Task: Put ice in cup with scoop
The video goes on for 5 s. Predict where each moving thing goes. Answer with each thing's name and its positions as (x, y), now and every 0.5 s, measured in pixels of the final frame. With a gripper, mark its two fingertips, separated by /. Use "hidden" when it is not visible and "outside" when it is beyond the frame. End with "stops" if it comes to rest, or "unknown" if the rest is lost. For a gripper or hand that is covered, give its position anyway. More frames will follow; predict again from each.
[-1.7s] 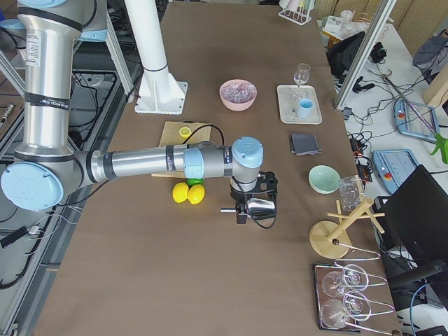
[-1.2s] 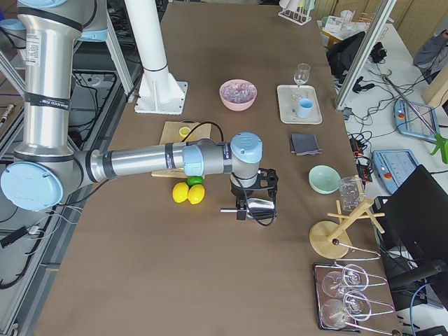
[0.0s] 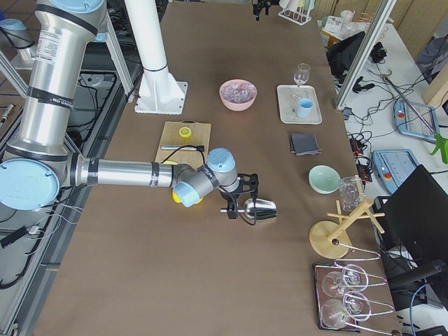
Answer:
metal scoop: (256, 209) (256, 209) (256, 209) (257, 199) (259, 181) (261, 159) (265, 130) (250, 106) (237, 89) stops
robot's left gripper: (266, 17)/(258, 22) (261, 33)/(250, 36) (257, 43)/(244, 44) (249, 58)/(235, 57) (245, 69)/(231, 69) (243, 78)/(229, 77) (245, 83)/(231, 83) (246, 85)/(232, 85) stops
robot's right gripper: (236, 195)/(235, 216) (232, 198)/(233, 216) (232, 202)/(231, 218) (229, 210)/(229, 214) (229, 196)/(230, 201) (241, 166)/(244, 169) (248, 143)/(251, 146) (246, 113)/(250, 114) (234, 98)/(238, 99) (230, 94)/(235, 94) (232, 93)/(237, 94)

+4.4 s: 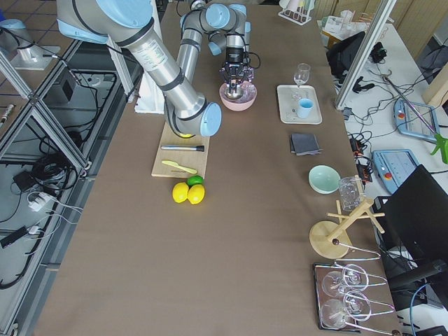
metal scoop: (234, 90) (235, 92) (236, 92) (238, 92) (236, 90) (236, 90) (235, 90) (236, 91) (237, 92) (245, 91) (253, 91)
clear ice cube: hidden hidden hidden (259, 90) (269, 92) (271, 93) stops
robot's right gripper: (230, 94)/(235, 94) (232, 94)/(236, 95) (234, 93)/(238, 94) (236, 97)/(240, 97) (234, 105)/(238, 105) (235, 106)/(239, 106) (235, 107)/(239, 107) stops

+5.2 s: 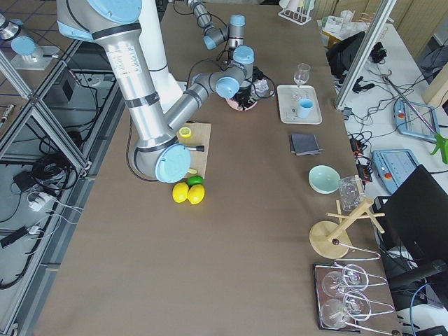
metal scoop: (256, 90) (271, 94) (287, 98) (301, 102) (300, 103) (298, 104) (296, 104) (295, 104) (296, 102) (296, 101) (293, 111)
robot's left gripper: (242, 81)/(227, 80) (245, 69)/(230, 69) (248, 57)/(236, 59) (260, 31)/(252, 35) (272, 10)/(267, 15) (271, 1)/(268, 8) outside/(265, 5) outside/(263, 2) outside stops
robot's right gripper: (240, 107)/(244, 109) (252, 108)/(255, 110) (272, 112)/(274, 114) (279, 112)/(281, 114) (277, 111)/(279, 114) (276, 110)/(278, 112) (277, 109)/(280, 111) (279, 108)/(282, 110) (280, 105)/(283, 107) stops

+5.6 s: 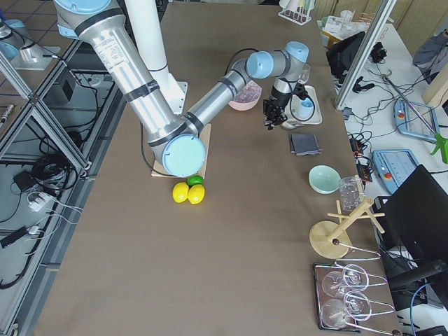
metal scoop: (288, 125) (274, 162) (264, 186) (261, 188) (257, 190) stops
robot's right gripper: (266, 127)/(269, 130) (243, 165)/(244, 169) (235, 188)/(235, 192) (232, 186)/(232, 190) (232, 187)/(232, 192) (231, 175)/(231, 190) (232, 178)/(235, 198) (230, 192)/(233, 215) (228, 197)/(230, 221) stops

